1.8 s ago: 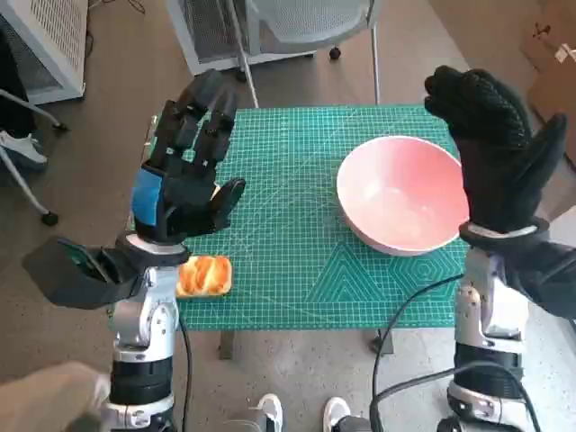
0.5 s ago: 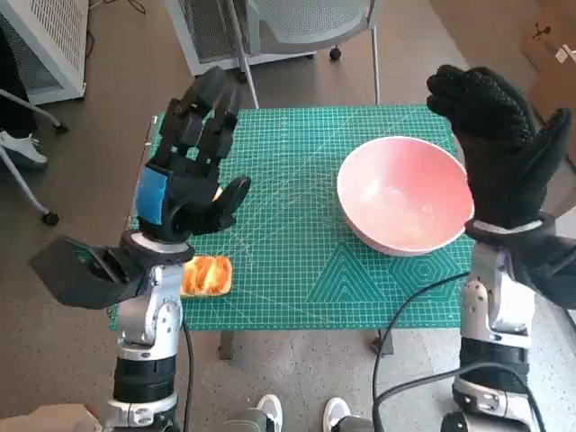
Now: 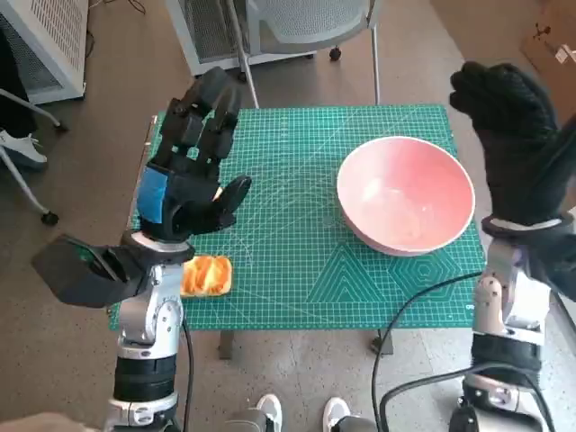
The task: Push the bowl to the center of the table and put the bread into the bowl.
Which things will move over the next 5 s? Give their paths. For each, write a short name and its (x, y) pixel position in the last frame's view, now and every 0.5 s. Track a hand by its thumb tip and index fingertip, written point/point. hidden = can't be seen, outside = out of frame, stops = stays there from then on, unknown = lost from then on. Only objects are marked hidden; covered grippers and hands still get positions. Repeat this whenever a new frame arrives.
pink bowl: (405, 196) (405, 196) (405, 196) (397, 197) (373, 201) (344, 207) (326, 212) stops
left robot hand: (247, 179)/(220, 69) (248, 179)/(220, 71) (249, 178)/(221, 69) (247, 179)/(218, 71) (242, 183)/(209, 73) (234, 189)/(198, 78) (228, 194)/(190, 84) (224, 197)/(182, 91) (225, 195)/(184, 90) (222, 209)/(192, 93) (210, 235)/(199, 133)
right robot hand: (574, 110)/(500, 67) (574, 104)/(551, 61) (574, 131)/(542, 108) (542, 142)/(501, 132) (497, 148)/(456, 144) (458, 143)/(418, 143) (437, 130)/(397, 131) (445, 109)/(402, 108) (515, 69)/(453, 46) (564, 94)/(482, 52) (567, 103)/(481, 58)

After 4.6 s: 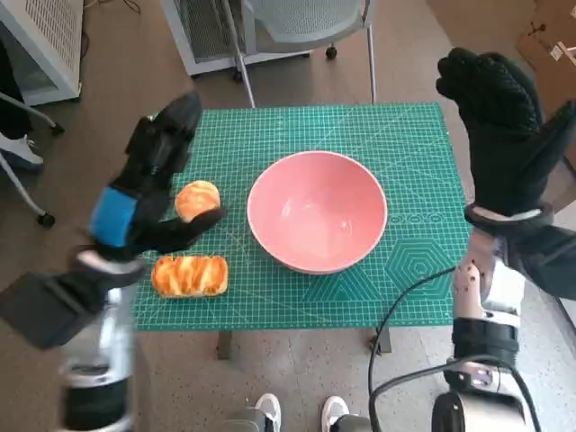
long ridged bread loaf: (193, 276) (193, 276) (193, 276) (193, 276) (193, 276) (195, 271) (194, 271) (197, 261) (233, 217) (281, 197) (324, 206)
left robot hand: (220, 212)/(193, 95) (208, 240)/(200, 142) (195, 268)/(206, 190) (184, 291)/(211, 231) (189, 296)/(210, 239) (197, 291)/(216, 233) (197, 292)/(217, 245) (193, 284)/(221, 235) (222, 242)/(266, 187) (270, 223)/(317, 172) (315, 229)/(357, 188)
right robot hand: (572, 103)/(486, 57) (566, 103)/(480, 58) (559, 103)/(474, 59) (555, 102)/(471, 59) (554, 102)/(470, 60) (555, 103)/(470, 60) (559, 107)/(474, 62) (559, 111)/(474, 64) (559, 115)/(474, 70) (565, 119)/(482, 74) (574, 123)/(494, 74)

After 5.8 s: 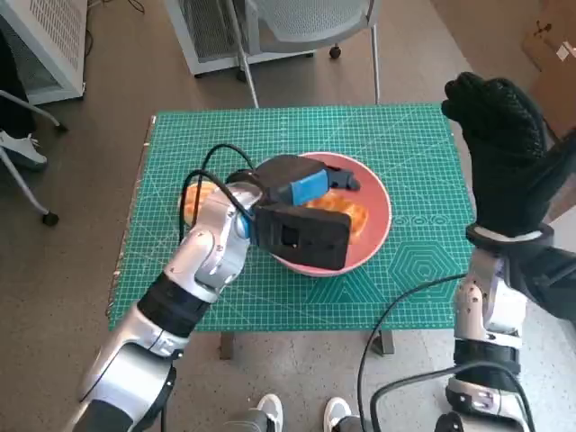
long ridged bread loaf: (329, 216) hidden hidden hidden (316, 229) stops
round bread bun: (203, 204) (203, 204) (203, 204) (203, 204) (203, 204) (203, 204) (203, 204) (203, 204) hidden (211, 195) (231, 171)
left robot hand: (317, 236)/(358, 185) (318, 232)/(359, 171) (273, 227)/(311, 152) (229, 223)/(263, 133) (184, 218)/(215, 113) (190, 222)/(217, 136) (198, 225)/(218, 155) (206, 229)/(219, 170) (209, 233)/(221, 180) (213, 218)/(231, 176) (229, 195)/(256, 150)
right robot hand: (574, 129)/(495, 81) (572, 131)/(490, 83) (569, 131)/(486, 84) (565, 132)/(483, 85) (562, 132)/(480, 86) (560, 125)/(478, 82) (562, 121)/(479, 78) (566, 120)/(481, 77) (566, 123)/(481, 80) (569, 125)/(485, 81) (572, 126)/(487, 80)

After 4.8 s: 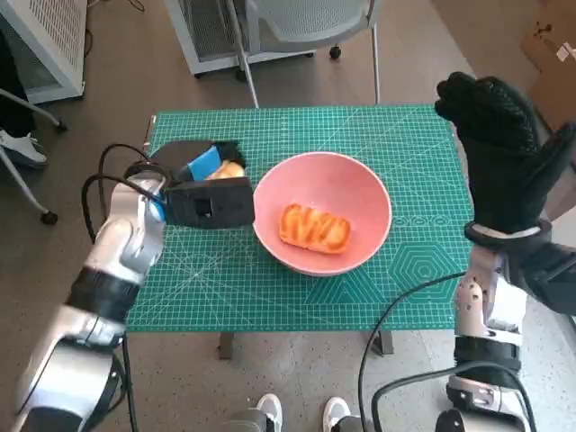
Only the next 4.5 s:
round bread bun: (221, 180) (255, 160) (320, 166) (358, 202) (343, 209) (342, 197) (325, 199) stops
left robot hand: (220, 203)/(243, 164) (247, 186)/(283, 134) (300, 190)/(354, 139) (339, 220)/(393, 183) (326, 225)/(376, 182) (323, 224)/(367, 166) (316, 210)/(341, 130) (285, 174)/(280, 64) (246, 151)/(218, 24) (235, 149)/(199, 26)
right robot hand: (572, 125)/(488, 79) (570, 127)/(486, 81) (567, 129)/(483, 84) (574, 137)/(489, 93) (574, 139)/(492, 93) (572, 135)/(488, 91) (567, 132)/(484, 87) (573, 111)/(489, 65) (574, 93)/(497, 39) (574, 85)/(494, 33)

